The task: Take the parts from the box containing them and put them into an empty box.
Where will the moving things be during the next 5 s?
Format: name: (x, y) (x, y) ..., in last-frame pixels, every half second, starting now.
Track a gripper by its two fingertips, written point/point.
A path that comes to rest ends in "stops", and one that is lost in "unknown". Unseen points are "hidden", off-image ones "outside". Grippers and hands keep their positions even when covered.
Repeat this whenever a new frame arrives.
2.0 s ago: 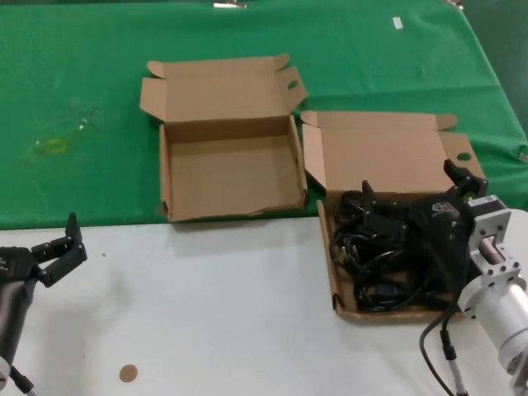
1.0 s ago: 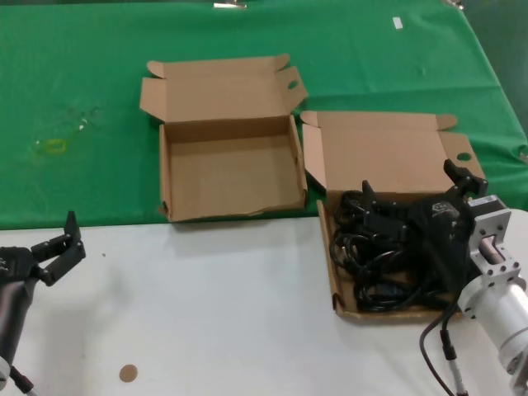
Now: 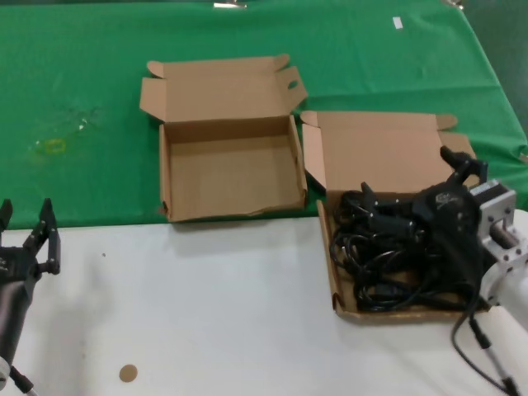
bundled black power cord: (393, 247) (393, 247) (393, 247) (393, 247) (393, 247) (393, 247) (395, 229) (394, 203) (344, 164) (271, 147) (231, 142)
robot's left gripper: (8, 209)/(54, 206) (25, 205)/(38, 205) stops
robot's right gripper: (368, 187)/(444, 152) (376, 220)/(434, 160) (400, 268)/(430, 194) (406, 271)/(423, 197) (403, 268)/(415, 209) (402, 263)/(408, 228) (407, 253)/(410, 237) (403, 216)/(406, 202) (352, 176)/(354, 162) (280, 159)/(281, 146) (233, 151)/(235, 138)

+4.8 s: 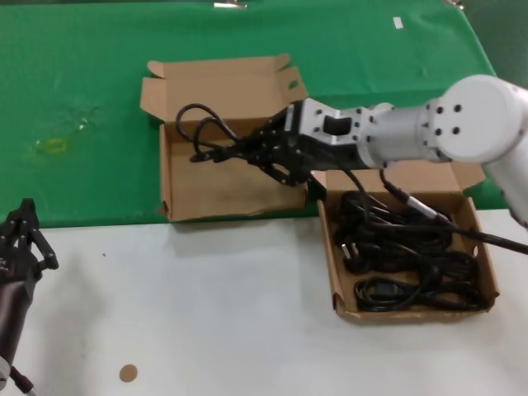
bundled black power cord: (236, 143) (224, 142) (228, 140) (224, 153) (222, 160) stops
robot's left gripper: (29, 205)/(35, 205) (29, 205)/(35, 205) (29, 205)/(35, 205) (29, 205)/(35, 205) (25, 206)/(39, 205) (14, 208)/(48, 205) (7, 209)/(54, 206) outside/(62, 209) outside/(71, 213) outside/(75, 215) outside/(75, 215)
robot's right gripper: (247, 154)/(249, 142) (234, 152)/(235, 140) (239, 151)/(241, 138) (236, 152)/(240, 125) (228, 168)/(244, 115) (227, 176)/(262, 114) (248, 177)/(302, 121) (289, 177)/(355, 135) (346, 183)/(421, 157) (370, 187)/(448, 168) (370, 187)/(448, 168)

